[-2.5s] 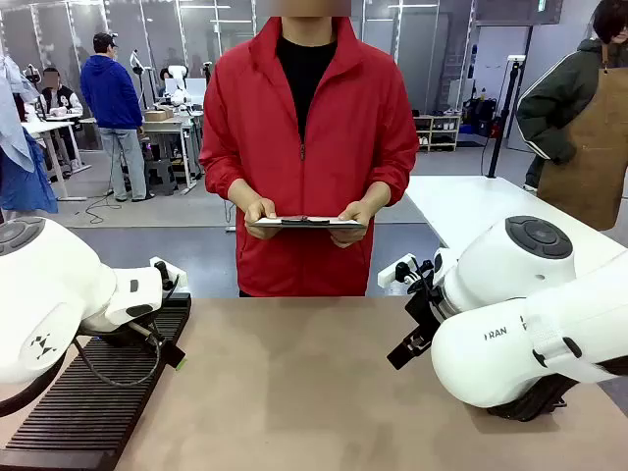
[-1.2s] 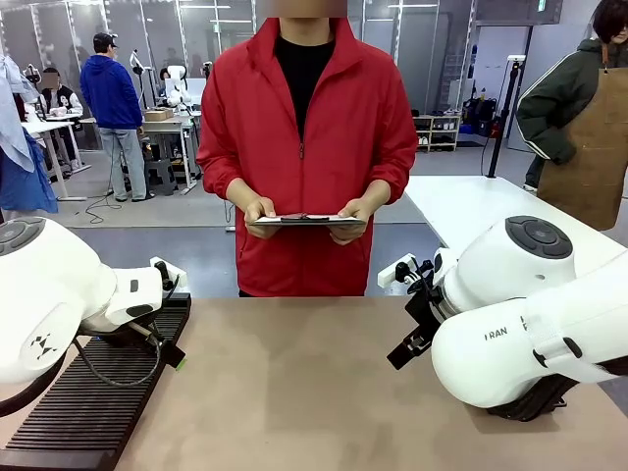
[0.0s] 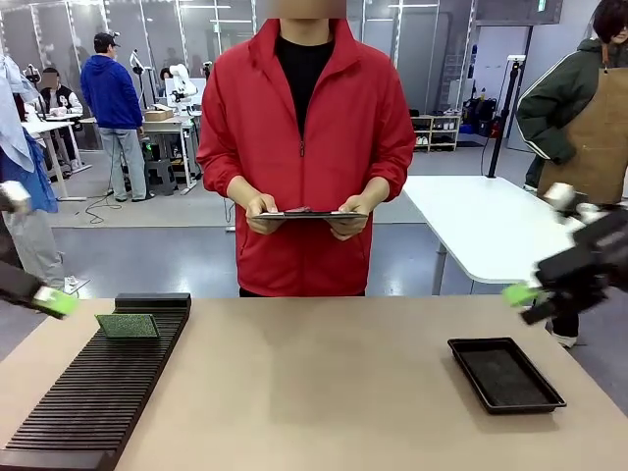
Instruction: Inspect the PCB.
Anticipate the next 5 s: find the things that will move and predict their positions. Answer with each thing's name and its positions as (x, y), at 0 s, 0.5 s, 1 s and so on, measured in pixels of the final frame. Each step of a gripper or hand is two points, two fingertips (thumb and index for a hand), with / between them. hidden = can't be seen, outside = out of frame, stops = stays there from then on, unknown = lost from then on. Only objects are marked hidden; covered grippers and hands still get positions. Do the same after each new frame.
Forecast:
left gripper: (71, 312)/(76, 301) outside outside outside outside outside (11, 316)/(14, 272) (14, 317)/(17, 273) (33, 320)/(39, 281) (63, 326)/(71, 293) (80, 330)/(93, 302)

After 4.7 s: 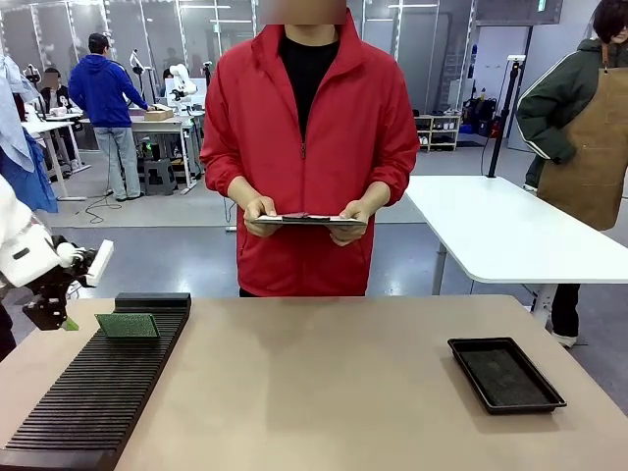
green circuit board: (128, 326) (128, 326) (128, 326) (128, 326) (128, 326) (126, 319) (123, 299) (121, 277) (124, 280) (158, 250) (189, 227)
left gripper: (75, 329)/(83, 297) (84, 332)/(99, 305) (94, 337)/(112, 314) (102, 339)/(116, 321) (107, 334)/(112, 327) (106, 325)/(108, 322) (104, 312)/(106, 309) (105, 301)/(107, 298) (108, 303)/(110, 300) (149, 267)/(149, 268) (186, 236)/(185, 241)

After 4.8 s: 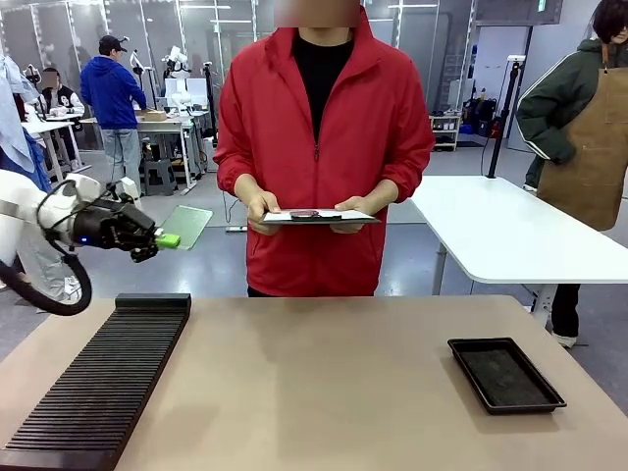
green circuit board: (184, 228) (196, 227) stops
clipboard with paper and pen: (318, 217) (321, 220) (321, 222) (320, 220) (319, 219) (326, 218) (328, 216) (328, 207) (322, 209) (315, 215) (314, 217)
left gripper: (179, 239)/(178, 244) (197, 231)/(197, 235) stops
hand on the left: (277, 211)/(278, 228) (279, 214)/(278, 232) (278, 216)/(277, 234) (277, 214)/(276, 232) (277, 213)/(276, 231) (254, 210)/(264, 223) (191, 213)/(208, 230) (191, 218)/(200, 232) stops
hand on the right: (336, 207)/(331, 227) (338, 209)/(335, 230) (339, 210)/(337, 232) (339, 209)/(337, 231) (339, 207)/(338, 230) (345, 206)/(346, 227) (343, 204)/(344, 227) (336, 198)/(332, 214) (335, 200)/(332, 218) (335, 204)/(336, 224) (339, 207)/(341, 229)

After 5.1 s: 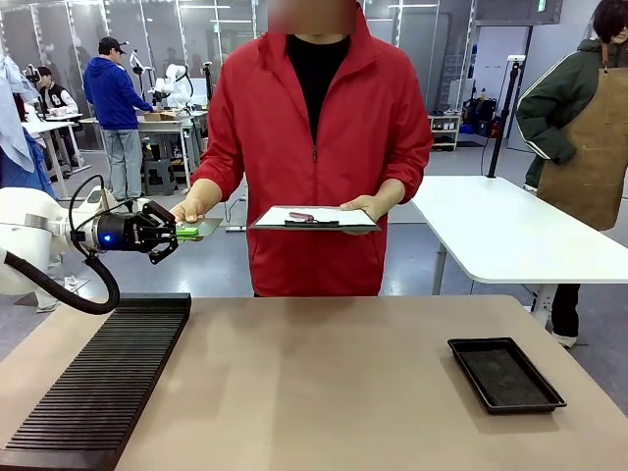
green circuit board: (196, 227) (196, 227) (198, 226) (200, 224) (223, 208) (251, 188) (283, 169) (319, 156) (320, 151) (315, 154) (310, 157)
clipboard with paper and pen: (315, 217) (316, 216) (318, 217) (320, 218) (322, 220) (324, 222) (326, 222) (327, 214) stops
left gripper: (197, 231)/(197, 235) (197, 231)/(197, 235) (196, 226)/(197, 240) (194, 219)/(196, 247) (192, 215)/(195, 250) (190, 212)/(194, 253) (188, 210)/(193, 255) (188, 210)/(193, 255) (180, 211)/(186, 257) (139, 217)/(147, 267) (97, 224)/(108, 277)
hand on the left: (191, 219)/(198, 233) (191, 219)/(198, 233) (193, 218)/(200, 232) (196, 216)/(203, 231) (215, 199)/(222, 214) (238, 179)/(245, 193) (264, 162)/(271, 171) (297, 159)/(306, 151) (299, 155)/(308, 147) (300, 156)/(310, 155) (300, 157)/(311, 164)

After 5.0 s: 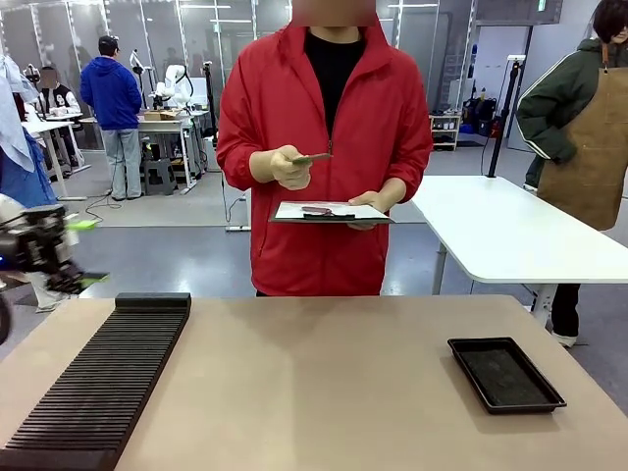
green circuit board: (310, 157) (314, 158) (317, 159) (335, 178) (363, 209) (376, 214) (382, 204) (389, 201) stops
clipboard with paper and pen: (330, 212) (337, 214) (344, 215) (339, 221) (328, 231) (328, 233) (336, 230) (344, 227) stops
right gripper: outside outside outside outside outside outside outside (556, 205)/(548, 280) (472, 168)/(469, 240) (430, 167)/(430, 238) (394, 169)/(395, 236)
hand on the left: (300, 157)/(311, 164) (302, 156)/(314, 165) (304, 155)/(316, 166) (321, 173)/(328, 184) (347, 204)/(346, 215) (359, 210)/(357, 220) (364, 203)/(363, 210) (371, 200)/(371, 208) stops
hand on the right: (349, 202)/(348, 225) (355, 204)/(353, 225) (360, 206)/(357, 226) (360, 209)/(355, 230) (356, 213)/(347, 238) (355, 217)/(348, 241) (357, 219)/(353, 240) (362, 217)/(359, 237) stops

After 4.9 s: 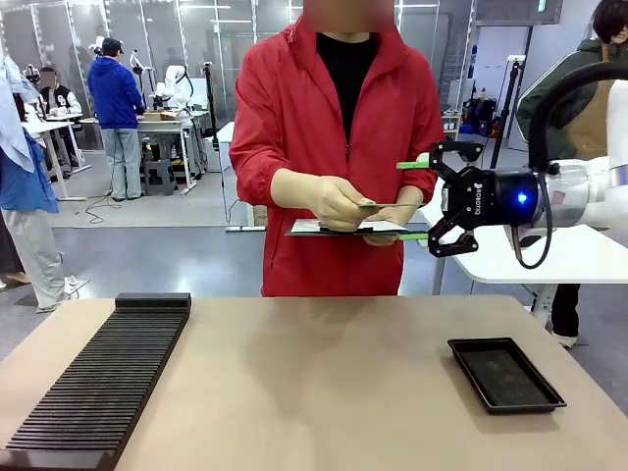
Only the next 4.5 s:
right gripper: (397, 166)/(398, 236) (383, 181)/(384, 232) (375, 198)/(377, 219) (374, 205)/(375, 212) (374, 206)/(375, 213) (374, 206)/(375, 213) (374, 206)/(375, 213) (374, 206)/(375, 213) (375, 204)/(377, 211) (378, 200)/(380, 207)
hand on the left: (375, 203)/(372, 211) (371, 202)/(368, 211) (367, 201)/(363, 211) (365, 203)/(362, 214) (365, 204)/(362, 215) (365, 204)/(362, 215) (365, 204)/(362, 216) (352, 189)/(357, 227) (339, 177)/(354, 231) (330, 173)/(355, 226)

